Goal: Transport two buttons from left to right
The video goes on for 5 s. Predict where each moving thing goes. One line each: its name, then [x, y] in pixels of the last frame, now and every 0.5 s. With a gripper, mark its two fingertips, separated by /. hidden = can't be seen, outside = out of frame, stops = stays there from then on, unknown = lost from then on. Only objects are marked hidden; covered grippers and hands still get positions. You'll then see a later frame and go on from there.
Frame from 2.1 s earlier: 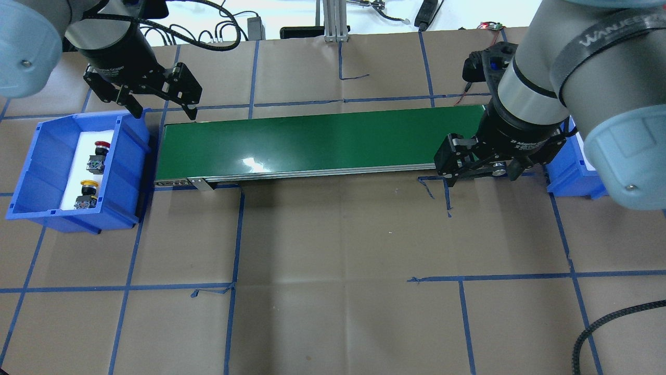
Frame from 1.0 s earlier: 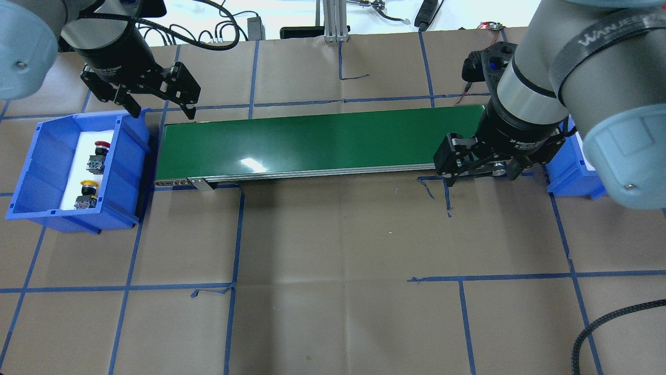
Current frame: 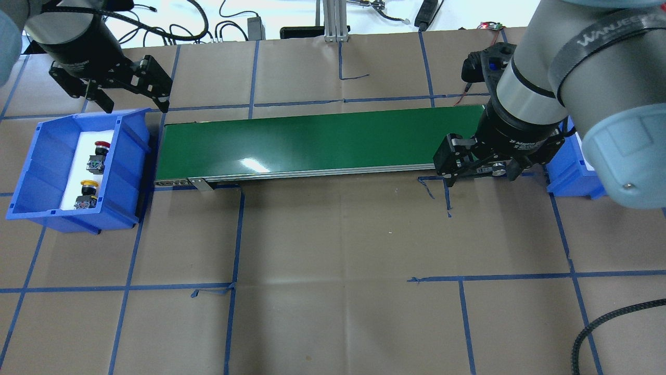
robot's left gripper: [114, 110]/[165, 109] [45, 113]/[96, 110] outside/[26, 132] outside/[36, 155] [20, 175]/[61, 172] [44, 186]/[82, 186] [63, 196]/[99, 197] [68, 198]/[103, 199] [71, 200]/[104, 199] [81, 200]/[96, 200] [66, 188]/[82, 188]

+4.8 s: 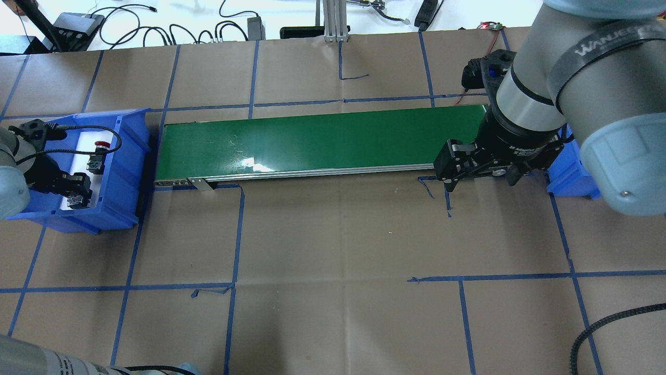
yellow-capped push button: [79, 194] [85, 166] [92, 139] [98, 111] [149, 119] [186, 129] [199, 135] [205, 135] [210, 135] [219, 135] [228, 134]
robot's left gripper: [75, 195]/[90, 195] [45, 173]/[61, 173] [27, 136]/[45, 136] [85, 109]/[104, 110] [150, 123]/[167, 123] [186, 130]/[201, 131] [191, 135]/[206, 136] [189, 135]/[208, 136] [162, 111]/[201, 114] [136, 80]/[179, 82] [94, 77]/[137, 79]

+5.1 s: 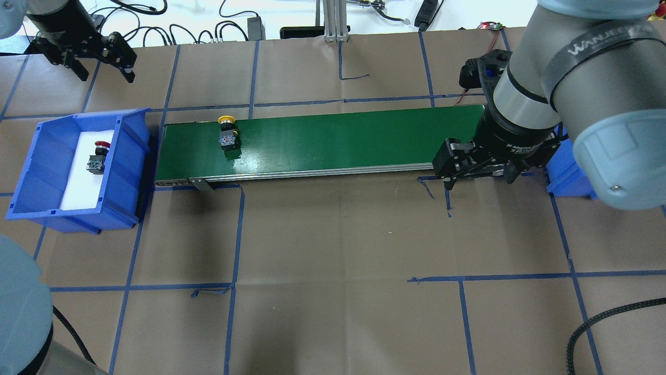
yellow-capped push button: [229, 134] [238, 133] [246, 133] [255, 132] [263, 131] [272, 130] [280, 130] [290, 129] [298, 129] [307, 128] [317, 127]
red-capped push button: [99, 157] [99, 157] [99, 157] [99, 157] [99, 157] [99, 157] [99, 157] [99, 157] [97, 157] [75, 147] [48, 126]
robot's left gripper: [85, 78]/[128, 80] [34, 93]/[77, 93] [34, 110]/[73, 110] [54, 127]/[92, 128] [71, 138]/[107, 139] [83, 140]/[117, 140] [86, 143]/[120, 143] [90, 149]/[122, 147] [98, 154]/[111, 153] [77, 144]/[90, 143] [45, 121]/[59, 119]
robot's right gripper: [449, 185]/[504, 179] [451, 180]/[506, 174] [449, 177]/[504, 172] [447, 173]/[501, 168] [445, 174]/[499, 169] [444, 174]/[497, 169] [443, 174]/[497, 170] [443, 175]/[496, 170] [443, 174]/[496, 170] [439, 160]/[492, 155] [428, 145]/[476, 141]

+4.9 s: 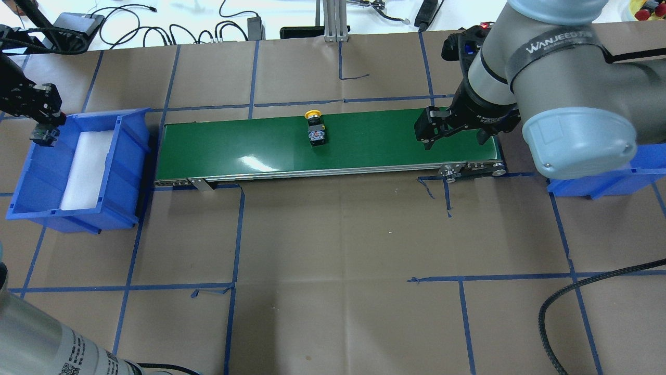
yellow-capped push button: [315, 127] [325, 126] [334, 126] [343, 126] [353, 125] [362, 124] [371, 124] [380, 123] [389, 123] [399, 122] [409, 122]
red-capped push button: [46, 128] [63, 111] [109, 103] [154, 110] [175, 128] [185, 139] [191, 145] [201, 145] [210, 145] [220, 144] [230, 143]
robot's left gripper: [49, 124]/[63, 123] [48, 107]/[63, 105] [112, 94]/[127, 92] [159, 110]/[173, 108] [176, 125]/[189, 123] [182, 132]/[195, 130] [177, 141]/[206, 134] [157, 111]/[196, 102] [146, 98]/[189, 90] [144, 96]/[190, 94] [140, 100]/[188, 98]
robot's right gripper: [428, 146]/[477, 142] [425, 140]/[472, 136] [420, 132]/[465, 128] [417, 127]/[462, 126] [417, 126]/[461, 126] [412, 124]/[454, 124] [410, 123]/[452, 123] [409, 124]/[451, 124] [406, 124]/[447, 124] [398, 117]/[436, 118] [394, 109]/[431, 110]

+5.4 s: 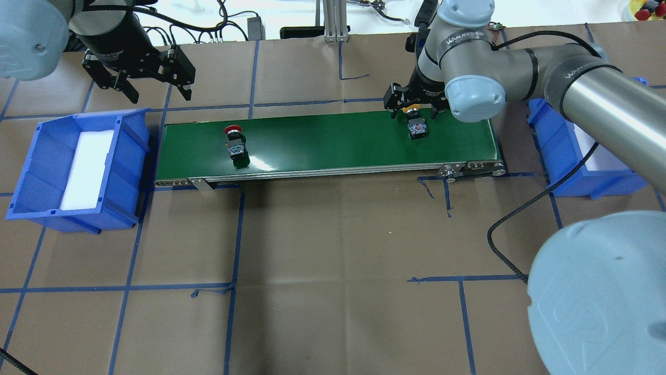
yellow-capped push button: [415, 122] [426, 123] [458, 113] [505, 95] [543, 104] [579, 116] [610, 129] [596, 146] [590, 151] stops
red-capped push button: [236, 143] [245, 143] [254, 142] [263, 142] [273, 141] [282, 140] [291, 140] [300, 139] [309, 138] [319, 137] [329, 136]
robot's right gripper: [395, 116]/[431, 117] [407, 130]/[442, 129] [427, 138]/[443, 138] [484, 111]/[502, 111] [587, 104]/[605, 104] [618, 130]/[634, 129] [607, 151]/[623, 150] [591, 168]/[606, 167] [587, 168]/[604, 167] [584, 159]/[615, 158] [604, 121]/[643, 118]

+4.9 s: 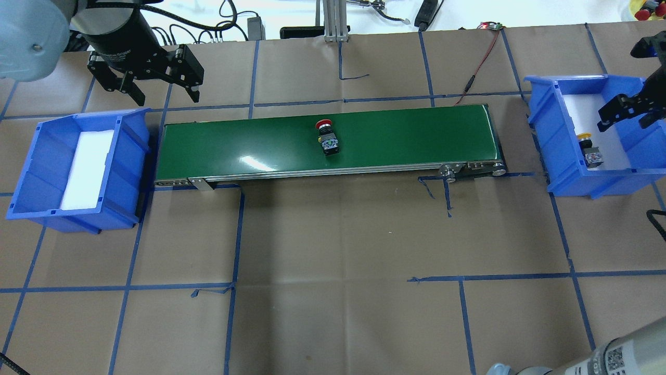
red-capped push button: [328, 136] [336, 136] [345, 136] [354, 136] [363, 135] [372, 134] [380, 134] [389, 133] [398, 132] [407, 132] [413, 132]
robot's right gripper: [602, 128]/[639, 125] [596, 87]/[643, 83] [518, 71]/[567, 69] [434, 85]/[483, 87] [426, 97]/[473, 100] [426, 101]/[472, 104] [422, 109]/[465, 112] [416, 116]/[457, 120] [411, 118]/[450, 122] [401, 121]/[438, 127] [399, 127]/[435, 132]

